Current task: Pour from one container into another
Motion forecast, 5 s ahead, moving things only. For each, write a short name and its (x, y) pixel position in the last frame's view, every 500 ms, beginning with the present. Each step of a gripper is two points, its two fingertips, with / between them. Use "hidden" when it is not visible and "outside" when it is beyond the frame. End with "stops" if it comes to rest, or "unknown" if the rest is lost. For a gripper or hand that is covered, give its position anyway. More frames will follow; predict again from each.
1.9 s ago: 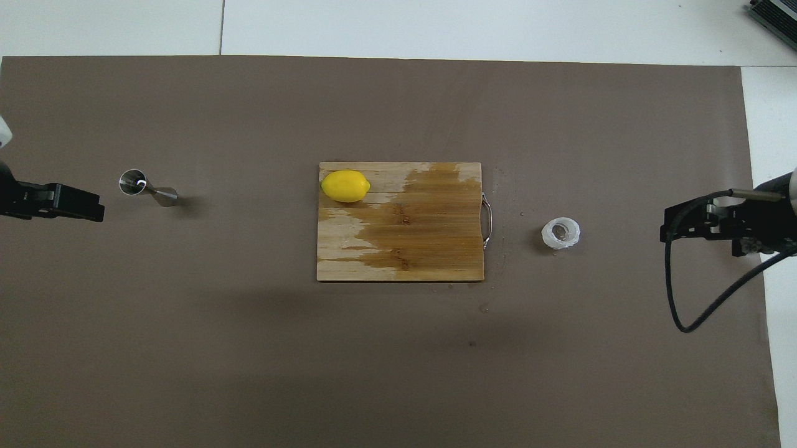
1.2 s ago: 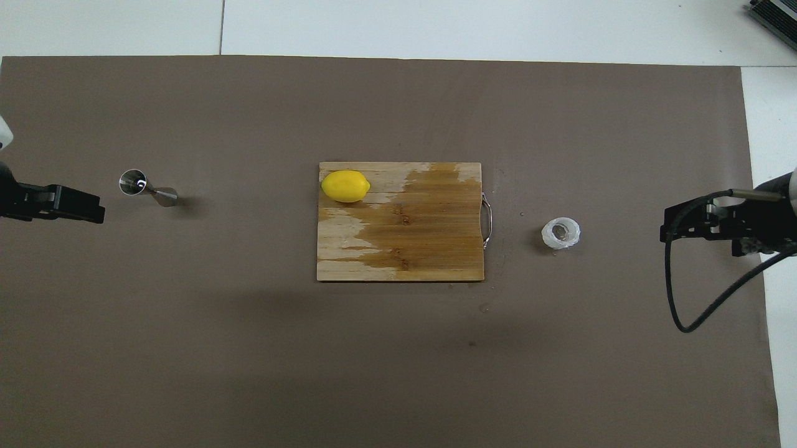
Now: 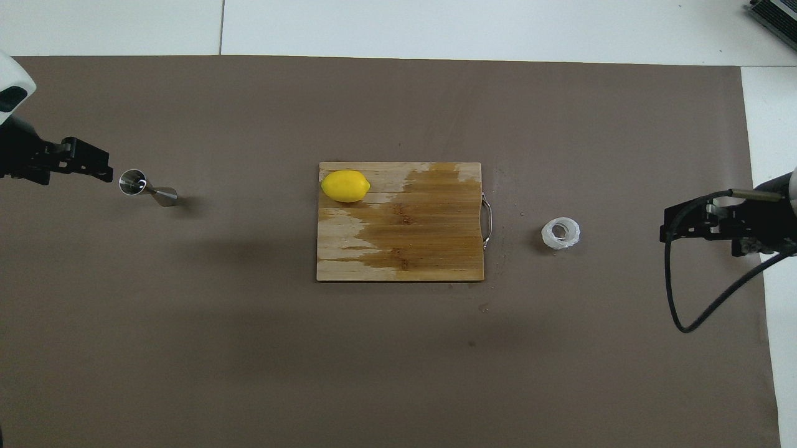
steel jigger: (147, 188) (147, 188) (147, 188) (147, 188) (147, 188) (147, 188) (147, 188) (147, 186) (137, 177) (172, 161) (218, 151)
robot's left gripper: (105, 181)/(43, 184) (112, 143)/(65, 166) (113, 141)/(89, 183) (104, 147)/(100, 192) (131, 174)/(128, 216) (143, 177)/(146, 219) (143, 171)/(152, 210) (150, 177)/(155, 191) (134, 172)/(138, 181) (176, 159)/(179, 169) (265, 142)/(268, 153)

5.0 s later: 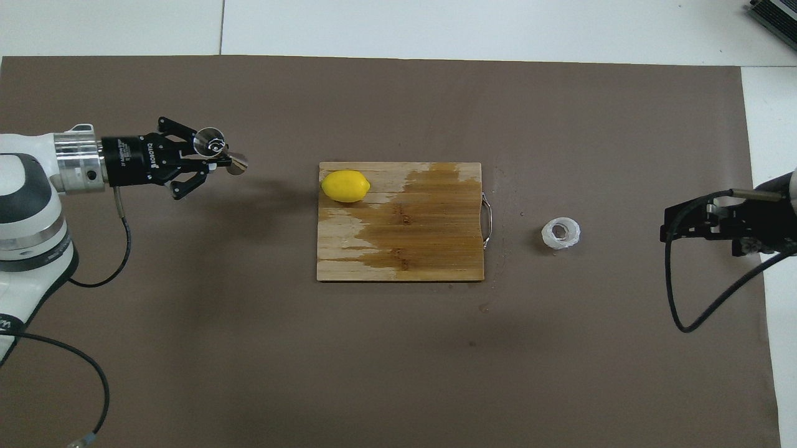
steel jigger: (220, 151) (301, 137) (379, 165) (383, 187) (393, 201) (400, 210) stops
robot's left gripper: (270, 141)/(273, 152) (336, 144)/(340, 154) (380, 163)/(386, 172) (384, 183)/(391, 192) (394, 196)/(400, 204) (400, 205)/(407, 215) (378, 191)/(403, 228) (370, 180)/(391, 223) (373, 171)/(374, 217) (364, 166)/(347, 208) (310, 155)/(273, 186)

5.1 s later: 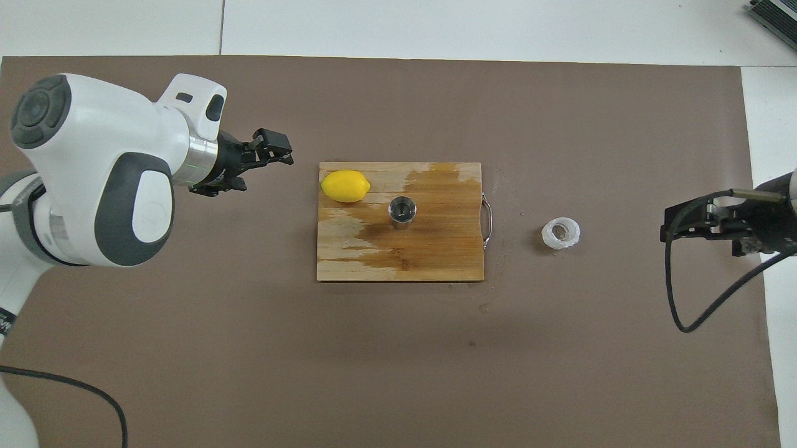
robot's left gripper: (294, 157)/(253, 183) (187, 181)/(133, 189) (96, 189)/(31, 195) (82, 198)/(13, 203) (89, 218)/(20, 222) stops
robot's right gripper: (733, 247)/(665, 234) (733, 247)/(665, 234) (733, 247)/(665, 234) (733, 247)/(665, 234) (733, 247)/(666, 234) (748, 253)/(679, 243) (765, 235)/(714, 261) (713, 213)/(690, 254) (643, 195)/(635, 239) (601, 204)/(593, 247) (555, 213)/(550, 254)

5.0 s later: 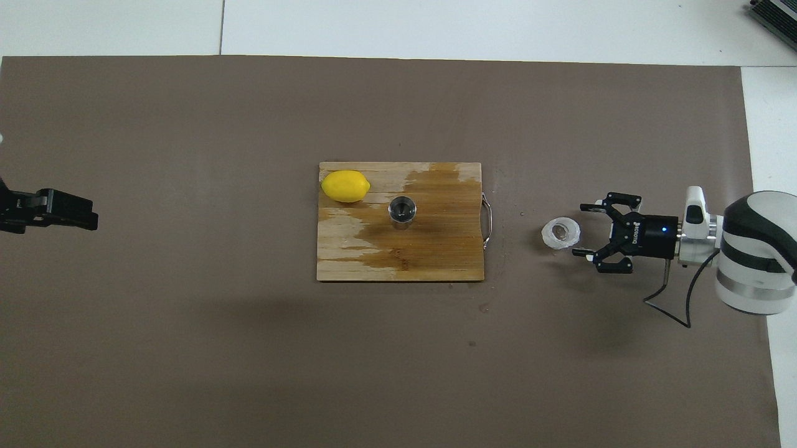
small clear cup: (560, 233) (562, 226) (547, 200) (496, 191) (435, 198) (431, 199) hidden hidden hidden hidden hidden
robot's right gripper: (553, 213)/(548, 254) (552, 214)/(548, 235) (532, 184)/(526, 206) (468, 178)/(461, 201) (440, 187)/(435, 213) (439, 180)/(436, 207) stops

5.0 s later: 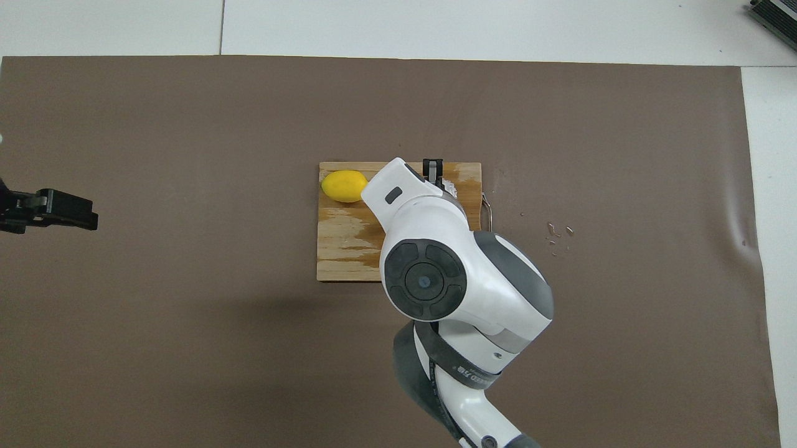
small clear cup: hidden hidden (447, 168) (478, 153) (540, 153) (570, 198) (574, 227) stops
robot's left gripper: (89, 221)/(20, 226) (89, 221)/(20, 226) (89, 221)/(20, 226) (89, 221)/(20, 226) (89, 221)/(20, 226) (89, 221)/(20, 226) (89, 221)/(20, 226) (89, 221)/(20, 226) (90, 222)/(21, 226) (89, 218)/(20, 221) (83, 208)/(12, 210)
robot's right gripper: (434, 178)/(433, 206) (434, 178)/(432, 206) (449, 162)/(441, 190) (494, 137)/(483, 166) (544, 145)/(534, 170) (561, 189)/(553, 212) (568, 216)/(559, 237) (577, 200)/(560, 240) (589, 196)/(570, 235) (590, 201)/(570, 239) (613, 213)/(585, 246)

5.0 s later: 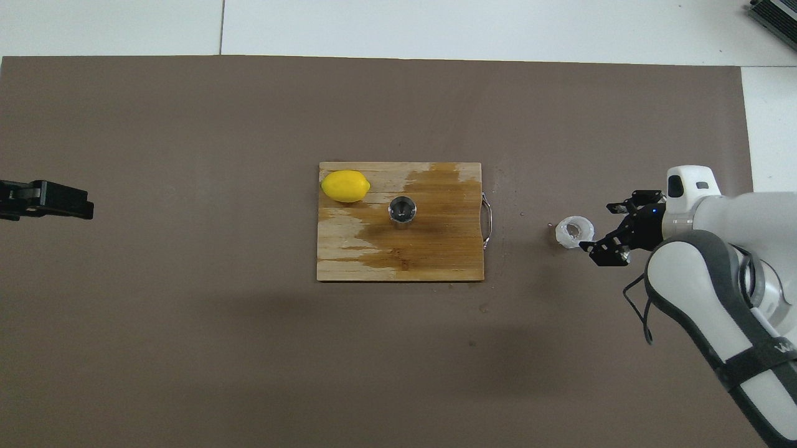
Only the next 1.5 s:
robot's right gripper: (611, 211)/(584, 245) (609, 245)/(563, 264) (668, 251)/(607, 254) (739, 246)/(672, 241)

